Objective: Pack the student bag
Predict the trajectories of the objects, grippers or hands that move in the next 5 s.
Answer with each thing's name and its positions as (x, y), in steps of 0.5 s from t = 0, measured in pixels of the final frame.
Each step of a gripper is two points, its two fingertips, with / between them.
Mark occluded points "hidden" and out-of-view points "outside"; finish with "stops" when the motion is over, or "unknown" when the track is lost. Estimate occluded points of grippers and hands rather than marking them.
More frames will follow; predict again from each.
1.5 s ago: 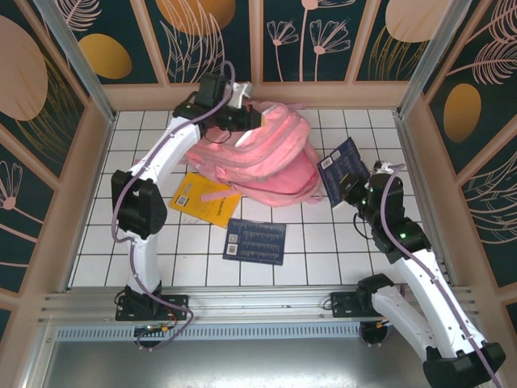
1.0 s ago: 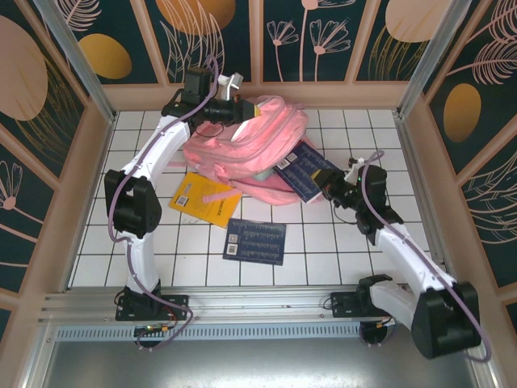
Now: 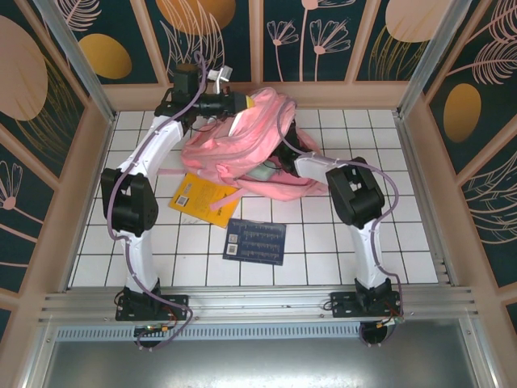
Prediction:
pink backpack: (251, 147) (252, 154) (253, 160) (257, 157) stops
dark blue book: (254, 242) (254, 242) (254, 242) (254, 242) (255, 241) (261, 240) (270, 240) (265, 240) (260, 241) (256, 241) (258, 233)
robot's left gripper: (253, 104)/(253, 104) (253, 104)/(253, 103) (261, 117)/(266, 114) (226, 137)/(236, 134) (215, 168)/(225, 165) (213, 174)/(224, 170) (226, 220)/(237, 217) (236, 233)/(246, 230) (232, 237)/(243, 234) stops
robot's right gripper: (237, 130)/(247, 142) (268, 140)/(282, 150) (316, 162)/(333, 173) (269, 207)/(288, 202) (246, 231)/(264, 217) (268, 225)/(284, 220) (278, 235)/(295, 235) (278, 237)/(293, 238) (268, 244)/(280, 245) (268, 243)/(275, 245) (272, 242)/(272, 242)

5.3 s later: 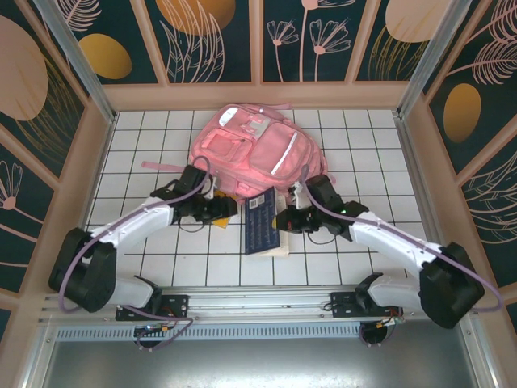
dark blue book: (264, 222) (252, 198) (248, 186) (246, 167) (242, 131) (246, 129) (266, 131) (338, 147) (351, 170) (343, 179) (338, 183)
robot's left gripper: (224, 216)/(237, 212) (232, 195)/(243, 188) (243, 182)/(245, 177) (241, 163)/(241, 162) (237, 129)/(237, 128) (239, 126)/(239, 125) (238, 128)/(243, 120) (273, 128)/(284, 126) (286, 155)/(295, 153) (288, 151)/(298, 149) (285, 149)/(295, 148)
robot's right gripper: (275, 225)/(275, 225) (268, 203)/(268, 203) (267, 193)/(267, 193) (269, 176)/(282, 181) (253, 155)/(258, 161) (261, 136)/(261, 137) (279, 135)/(280, 136) (348, 157)/(349, 159) (355, 173)/(357, 175) (347, 182)/(348, 183) (343, 184)/(345, 186)

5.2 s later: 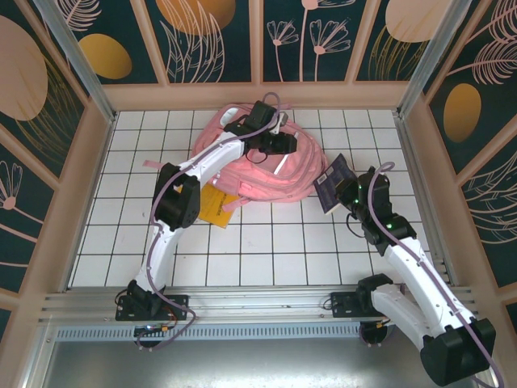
dark blue book: (337, 183) (337, 183) (339, 181) (341, 179) (343, 176) (326, 174) (316, 172) hidden hidden hidden hidden
robot's left gripper: (285, 149)/(295, 148) (285, 145)/(292, 145) (288, 148)/(295, 147) (293, 153)/(300, 152) (295, 150)/(296, 150) (273, 115)/(274, 115) (262, 112)/(262, 112) (265, 112)/(265, 112) (265, 109)/(265, 109) (259, 104)/(259, 104) (279, 121)/(281, 120)
robot's right gripper: (342, 185)/(344, 186) (342, 185)/(344, 186) (342, 185)/(344, 186) (341, 186)/(343, 188) (349, 178)/(350, 180) (347, 176)/(349, 177) (313, 174)/(314, 175) (283, 166)/(284, 168) (248, 143)/(253, 151) (266, 137)/(279, 149) (341, 164)/(355, 179)

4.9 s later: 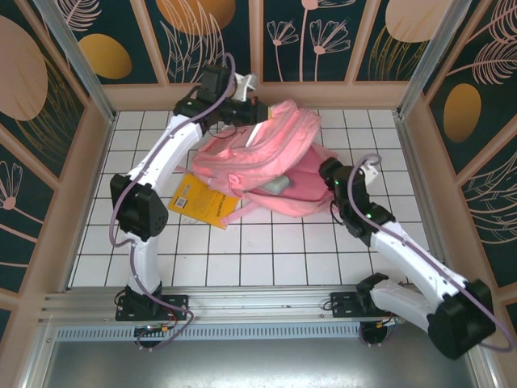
pink backpack: (263, 160) (264, 164) (265, 168) (266, 171) (266, 171) (266, 170) (267, 170) (267, 168) (267, 161) (271, 157) (271, 157)
yellow book: (205, 200) (205, 201) (205, 201) (209, 207) (221, 222) (228, 233) (227, 236) (227, 232) stops
robot's left gripper: (270, 115)/(270, 115) (265, 134)/(278, 133) (186, 170)/(187, 169) (193, 190)/(193, 190) (201, 217)/(201, 217) (201, 236)/(211, 232) (204, 219)/(222, 214) (206, 219)/(223, 213) (206, 243)/(223, 236) (200, 227)/(220, 219) (206, 228)/(223, 221)
robot's right gripper: (330, 162)/(344, 178) (334, 163)/(352, 174) (299, 173)/(314, 175) (298, 174)/(312, 176) (274, 188)/(288, 186) (241, 237)/(253, 231) (248, 255)/(259, 251) (245, 250)/(258, 248) (243, 223)/(256, 222) (242, 223)/(256, 225) (237, 226)/(250, 229)

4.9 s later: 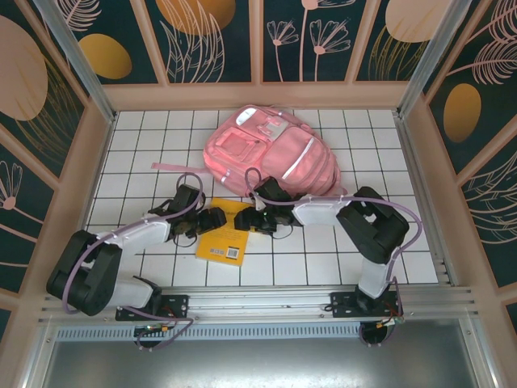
yellow book: (225, 231) (225, 231) (221, 228) (223, 228) (229, 226) (233, 223) (238, 220) (234, 203) (232, 189) (237, 184) (242, 172)
robot's left gripper: (205, 228)/(223, 221) (206, 228)/(221, 221) (206, 228)/(221, 221) (210, 227)/(221, 221) (219, 225)/(225, 221) (223, 221)/(228, 217) (222, 223)/(230, 217) (210, 214)/(230, 207) (213, 170)/(227, 177) (225, 173)/(226, 178) (231, 166)/(232, 168)
robot's right gripper: (237, 227)/(251, 230) (236, 222)/(249, 228) (235, 220)/(246, 226) (236, 221)/(246, 227) (235, 222)/(247, 227) (240, 218)/(253, 226) (249, 212)/(251, 214) (245, 204)/(247, 205) (246, 181)/(247, 180) (256, 176)/(256, 174) (260, 174)/(263, 169)

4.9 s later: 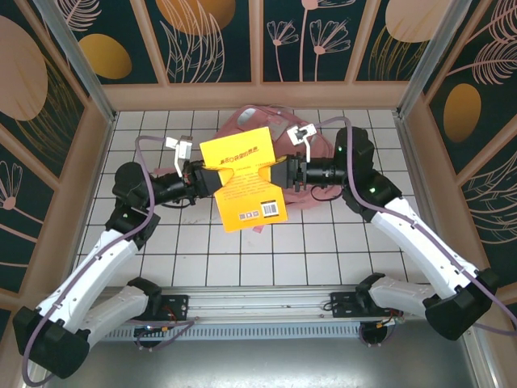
yellow book: (244, 179) (235, 142) (232, 133) (231, 134) (286, 127) (357, 150) (379, 159) (374, 163) (375, 164) (349, 165) (319, 177)
robot's left gripper: (232, 169)/(232, 171) (215, 134)/(215, 135) (214, 131)/(214, 131) (214, 132)/(214, 132) (219, 136)/(225, 131) (274, 129)/(290, 126) (305, 154)/(317, 154) (309, 161)/(314, 161) (302, 146)/(302, 146) (275, 124)/(276, 124) (271, 123)/(272, 123)
robot's right gripper: (260, 173)/(262, 170) (273, 176)/(275, 168) (263, 151)/(262, 147) (252, 148)/(252, 148) (281, 142)/(281, 143) (366, 156)/(368, 159) (381, 165)/(384, 168) (375, 168)/(377, 171) (375, 168)/(378, 171) (355, 170)/(358, 172) (327, 188)/(328, 191)

